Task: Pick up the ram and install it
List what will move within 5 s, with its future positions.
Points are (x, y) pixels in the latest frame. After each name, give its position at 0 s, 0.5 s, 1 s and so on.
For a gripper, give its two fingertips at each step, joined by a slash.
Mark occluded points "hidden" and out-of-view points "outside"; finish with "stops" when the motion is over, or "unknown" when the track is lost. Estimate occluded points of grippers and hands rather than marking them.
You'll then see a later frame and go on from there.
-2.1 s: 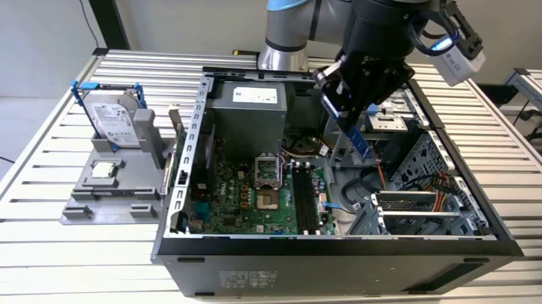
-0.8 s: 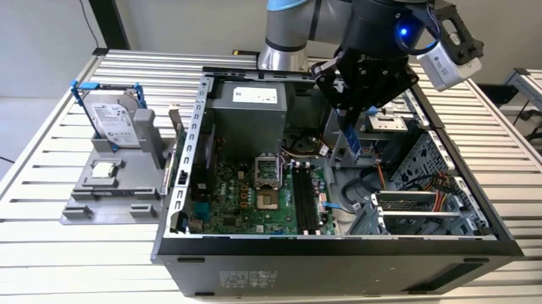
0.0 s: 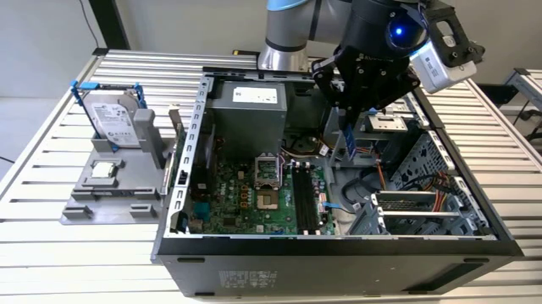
blue RAM stick: (346, 126) (344, 128) (343, 131) (342, 133) (341, 138) (340, 142) (339, 147) (338, 149) (338, 151) (336, 155) (334, 160)
gripper: (346, 126)/(346, 126) (346, 126)/(346, 126) (345, 130)/(345, 130) (343, 134)/(343, 134) (342, 139)/(342, 139) (340, 143)/(340, 143) (339, 147)/(339, 147) (338, 149)/(338, 149) (338, 149)/(338, 149) (336, 153)/(336, 153) (333, 157)/(333, 157)

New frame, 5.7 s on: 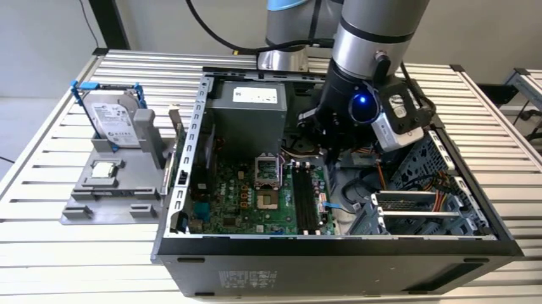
blue RAM stick: (330, 166) (328, 170) (326, 173) (324, 176) (322, 179) (321, 181) (320, 183) (320, 184) (320, 187) (320, 191) (319, 194)
gripper: (329, 162)/(329, 162) (327, 165)/(327, 165) (326, 169)/(326, 169) (325, 172)/(325, 172) (324, 175)/(324, 175) (322, 178)/(322, 178) (321, 181)/(321, 181) (321, 182)/(321, 182) (321, 186)/(321, 186) (322, 190)/(322, 190) (320, 192)/(320, 192)

